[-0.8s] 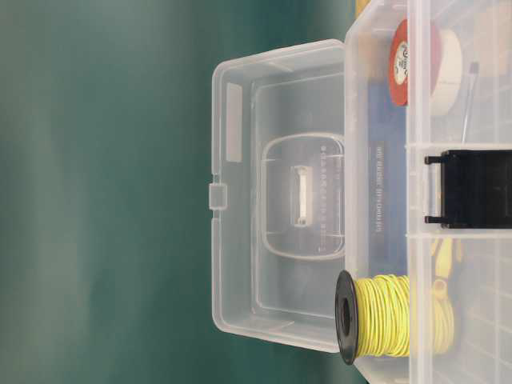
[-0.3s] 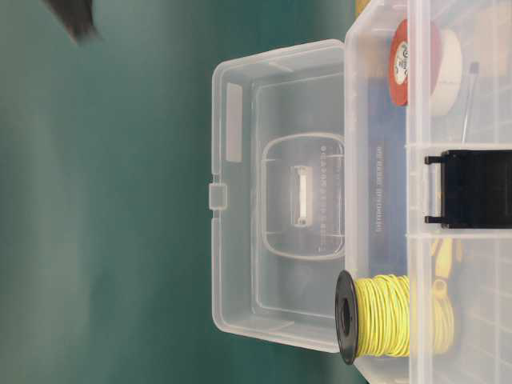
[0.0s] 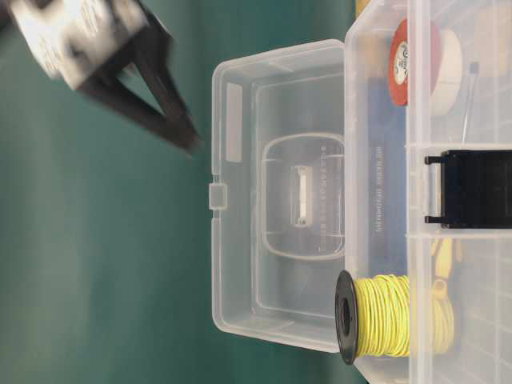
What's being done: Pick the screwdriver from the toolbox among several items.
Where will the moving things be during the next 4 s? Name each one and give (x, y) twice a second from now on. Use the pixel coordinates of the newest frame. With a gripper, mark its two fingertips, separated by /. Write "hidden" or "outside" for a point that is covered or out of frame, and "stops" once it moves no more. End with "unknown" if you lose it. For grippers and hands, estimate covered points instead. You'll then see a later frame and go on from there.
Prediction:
yellow and black screwdriver: (457, 196) (457, 196) (456, 196) (372, 189) (287, 181) hidden hidden hidden hidden
black robot gripper: (199, 143)/(193, 152) (366, 213)/(377, 246) (444, 223)/(452, 244) (363, 211)/(366, 231) (283, 199)/(281, 218) outside outside outside (232, 118)/(224, 131)

